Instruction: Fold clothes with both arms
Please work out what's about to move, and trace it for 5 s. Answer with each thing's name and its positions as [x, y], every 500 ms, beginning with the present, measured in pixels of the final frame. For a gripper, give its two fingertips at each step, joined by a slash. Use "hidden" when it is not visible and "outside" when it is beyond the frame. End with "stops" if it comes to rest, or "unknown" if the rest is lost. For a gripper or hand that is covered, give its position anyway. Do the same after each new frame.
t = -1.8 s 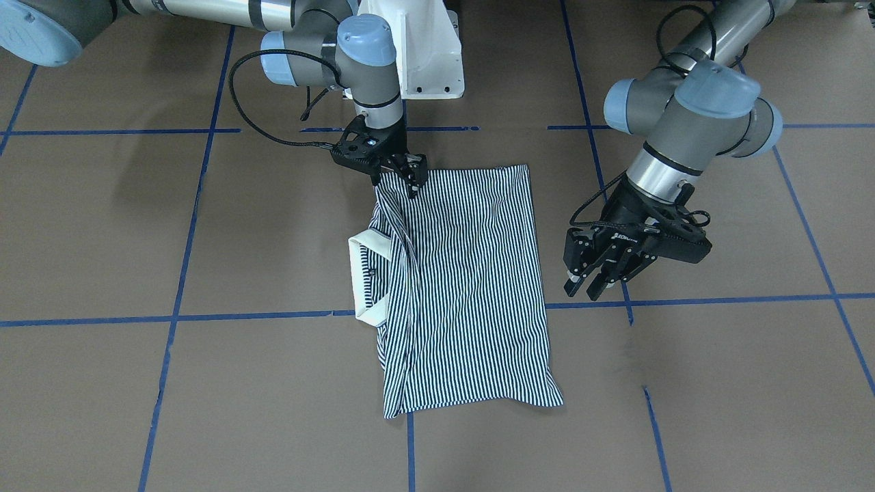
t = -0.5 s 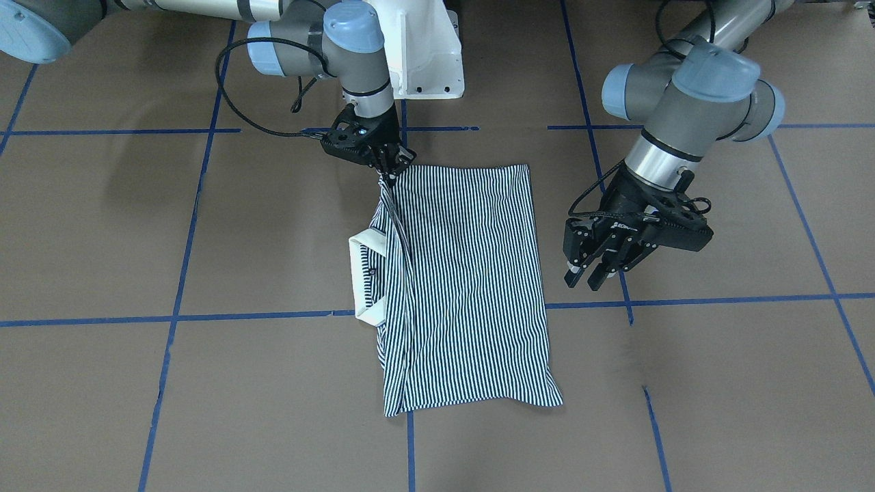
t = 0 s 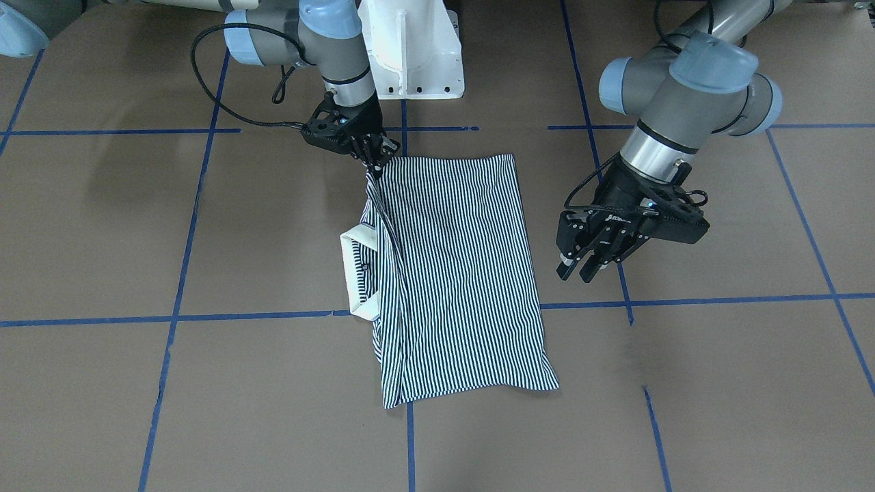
striped shirt with white collar: [451, 280] [448, 277] [446, 274] [444, 272] [444, 272] [444, 272] [441, 265] [428, 237] [430, 250] [438, 277] [438, 289]
robot's left gripper: [582, 281]/[560, 278] [537, 231]/[516, 230] [509, 168]/[488, 170] [510, 159]/[488, 162] [505, 155]/[485, 158] [500, 152]/[483, 154] [490, 153]/[490, 153] [481, 114]/[480, 114] [477, 140]/[477, 140] [509, 254]/[508, 254] [582, 368]/[566, 369]
robot's right gripper: [379, 177]/[378, 176] [374, 172]/[373, 172] [369, 168]/[368, 167] [367, 168]/[366, 167] [367, 167]/[367, 167] [367, 167]/[366, 167] [365, 168]/[365, 168] [350, 147]/[349, 147] [353, 195]/[352, 195] [372, 297]/[372, 297] [375, 368]/[358, 356]

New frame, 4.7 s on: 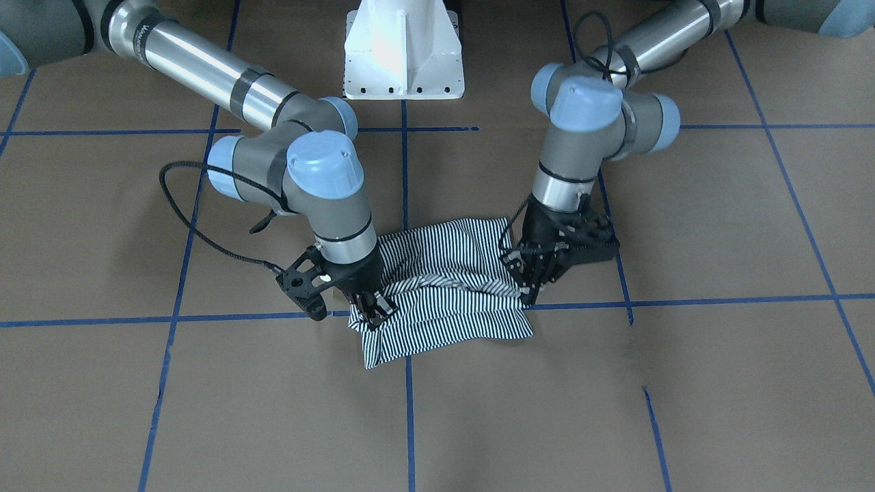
striped shirt with white collar: [440, 287] [437, 290] [434, 293] [433, 297] [438, 303] [441, 307] stops
robot's left gripper: [528, 304]/[527, 304] [594, 375]/[571, 377] [532, 337]/[524, 337] [462, 261]/[461, 261] [456, 286]/[455, 286] [495, 354]/[494, 354] [536, 394]/[535, 394] [583, 380]/[583, 380] [590, 374]/[589, 374] stops
robot's right gripper: [375, 328]/[373, 326] [375, 379]/[348, 359] [367, 372]/[326, 345] [363, 363]/[322, 338] [360, 359]/[319, 335] [360, 349]/[320, 326] [387, 323]/[347, 303] [407, 299]/[387, 291] [398, 321]/[393, 318] [409, 348]/[384, 330] [407, 347]/[380, 327]

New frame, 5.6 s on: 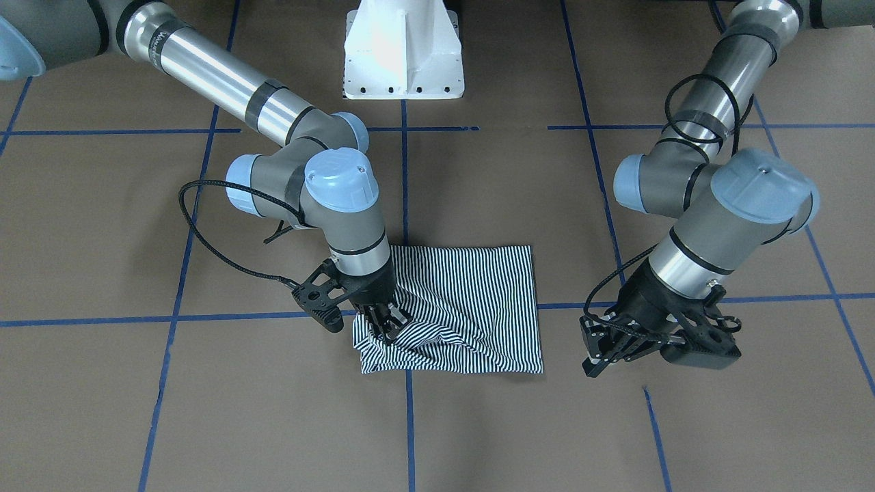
robot's left gripper: [587, 373]/[587, 373] [586, 372]/[585, 371] [582, 367]/[582, 367] [588, 364]/[588, 364] [625, 334]/[624, 333] [754, 319]/[752, 319] outside outside outside outside outside
robot's right gripper: [393, 343]/[380, 334] [381, 342]/[381, 342] [359, 362]/[359, 362] [354, 381]/[336, 367] [250, 393]/[207, 370] [10, 392]/outside outside outside outside outside outside

